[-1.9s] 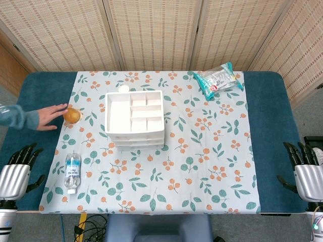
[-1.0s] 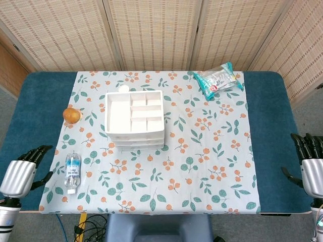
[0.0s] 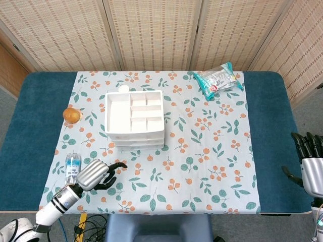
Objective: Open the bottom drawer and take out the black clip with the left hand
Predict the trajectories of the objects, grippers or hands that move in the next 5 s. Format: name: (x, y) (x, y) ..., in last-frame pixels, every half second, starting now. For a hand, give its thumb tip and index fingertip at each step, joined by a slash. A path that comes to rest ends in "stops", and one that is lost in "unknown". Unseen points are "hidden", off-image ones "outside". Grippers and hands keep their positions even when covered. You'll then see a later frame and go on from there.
left robot hand: (115, 178)/(126, 167) (130, 178)/(141, 157) (138, 174)/(146, 153) (141, 170)/(146, 148) (142, 167)/(145, 145) (142, 164)/(144, 143) (144, 163)/(146, 143) (143, 162)/(146, 145) (143, 166)/(147, 148) (143, 168)/(147, 151) (142, 170)/(146, 151)
right robot hand: (283, 167)/(292, 133) (285, 167)/(295, 134) (286, 167)/(296, 133) (286, 166)/(297, 133) (288, 167)/(299, 133) (290, 168)/(301, 134) (292, 168)/(304, 135) stops

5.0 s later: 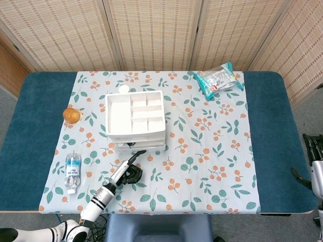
clear plastic drawer: (139, 137) (139, 137) (139, 137) (139, 137) (139, 138) (139, 141) (139, 144) (140, 148) (141, 152) stops
black clip: (130, 142) (130, 142) (130, 142) (130, 142) (130, 143) (130, 146) (130, 149) (130, 152) (131, 156) stops
small white-capped bottle: (121, 145) (121, 145) (121, 145) (121, 145) (121, 146) (121, 149) (121, 152) (121, 156) (122, 159) stops
small white ball: hidden hidden hidden hidden hidden hidden hidden (137, 146) (140, 150) (147, 157) (153, 163)
left robot hand: (142, 170)/(146, 151) (134, 175)/(140, 153) (128, 170)/(135, 148) (128, 165)/(135, 144) (128, 164)/(136, 148) (128, 166)/(137, 153) (129, 169)/(137, 157) (129, 173)/(138, 162) (130, 178)/(139, 166) (131, 179)/(140, 165) (127, 178)/(137, 162)

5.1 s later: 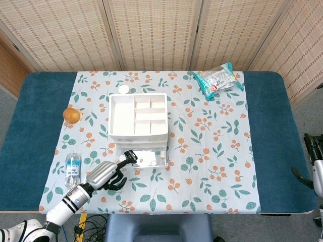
black clip: (131, 156) (131, 156) (131, 156) (131, 156) (131, 156) (130, 157) (130, 158) (130, 158) (130, 158) (128, 157) (121, 157)
left robot hand: (126, 178)/(136, 162) (119, 162)/(129, 152) (123, 162)/(135, 150) (126, 161)/(140, 151) (127, 160)/(141, 152) (127, 161)/(140, 152) (127, 161)/(139, 153) (128, 161)/(139, 154) (128, 161)/(140, 154) (126, 160)/(137, 153) (119, 159)/(127, 151)
right robot hand: (292, 168)/(305, 134) (299, 164)/(315, 129) (302, 163)/(318, 127) (302, 165)/(318, 130) (303, 166)/(319, 132) (303, 167)/(319, 132) (303, 167)/(320, 132) (304, 166)/(322, 132) (305, 167)/(322, 133) (304, 167)/(322, 132) (302, 166)/(320, 131)

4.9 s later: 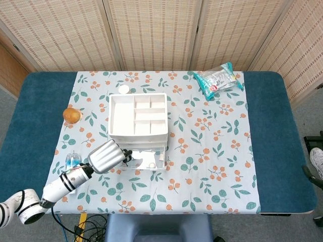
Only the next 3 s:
black clip: (125, 157) (105, 154) (96, 151) (101, 152) (102, 153) (100, 155) (100, 155)
left robot hand: (123, 159)/(132, 152) (103, 157)/(110, 148) (94, 154)/(100, 144) (99, 154)/(106, 144) (100, 157)/(109, 145) (86, 150)/(93, 139) (52, 154)/(55, 138)
right robot hand: (303, 166)/(321, 132) (300, 165)/(317, 131) (299, 166)/(315, 132) (301, 166)/(318, 132) (302, 166)/(319, 131) (300, 167)/(316, 132) (287, 170)/(296, 136)

